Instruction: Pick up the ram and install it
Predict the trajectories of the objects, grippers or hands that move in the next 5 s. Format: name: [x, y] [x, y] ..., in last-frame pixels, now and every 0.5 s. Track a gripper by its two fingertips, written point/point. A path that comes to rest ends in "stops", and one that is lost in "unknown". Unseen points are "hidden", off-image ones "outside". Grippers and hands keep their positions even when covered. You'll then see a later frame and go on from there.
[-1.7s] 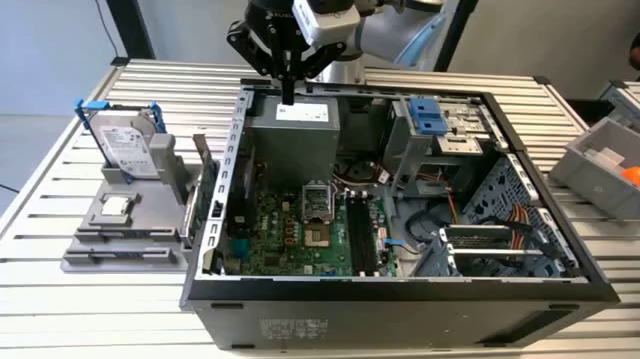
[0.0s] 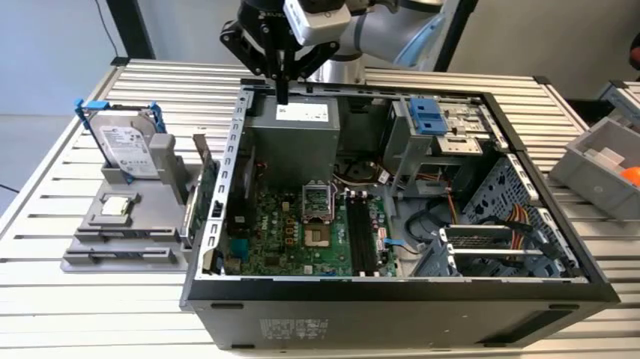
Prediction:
gripper: [284, 101]/[284, 101] [280, 100]/[280, 100] [275, 100]/[275, 100] [270, 100]/[270, 100] [266, 100]/[266, 100] [261, 100]/[261, 100] [257, 100]/[257, 100] [252, 99]/[252, 99] [246, 99]/[246, 99] [240, 99]/[240, 99] [234, 99]/[234, 99]

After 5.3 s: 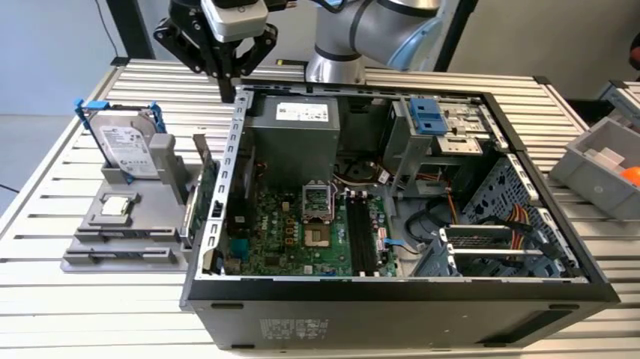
gripper: [231, 98]/[231, 98] [226, 98]/[226, 98] [222, 98]/[222, 98] [216, 98]/[216, 98] [210, 98]/[210, 98] [203, 97]/[203, 97] [196, 97]/[196, 97] [189, 97]/[189, 97] [181, 97]/[181, 97] [175, 96]/[175, 96] [168, 96]/[168, 96]

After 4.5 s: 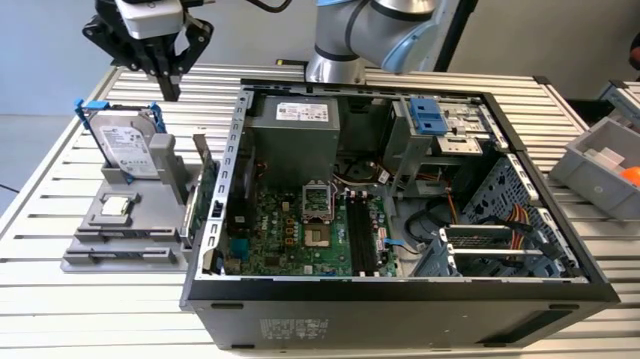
gripper: [175, 96]/[175, 96] [168, 96]/[168, 96] [162, 96]/[162, 96] [156, 96]/[156, 96] [150, 96]/[150, 96] [143, 95]/[143, 95] [137, 95]/[137, 95] [132, 95]/[132, 95] [126, 95]/[126, 95] [120, 95]/[120, 95] [113, 95]/[113, 95]

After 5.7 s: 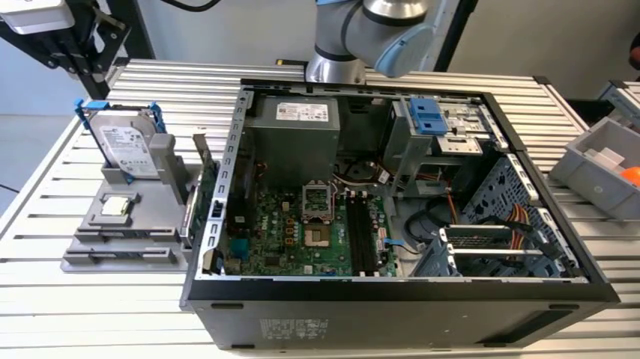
gripper: [102, 94]/[102, 94] [97, 94]/[97, 94] [95, 94]/[95, 94] [95, 94]/[95, 94] [93, 98]/[93, 98] [90, 103]/[90, 103] [87, 107]/[87, 107] [84, 111]/[84, 111] [82, 115]/[82, 115] [80, 118]/[80, 118] [77, 123]/[77, 123]

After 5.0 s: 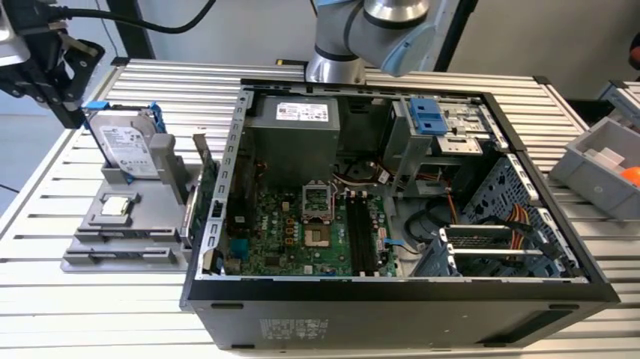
gripper: [77, 123]/[77, 123] [74, 127]/[74, 127] [71, 132]/[71, 132] [67, 137]/[67, 137] [65, 141]/[65, 141] stops

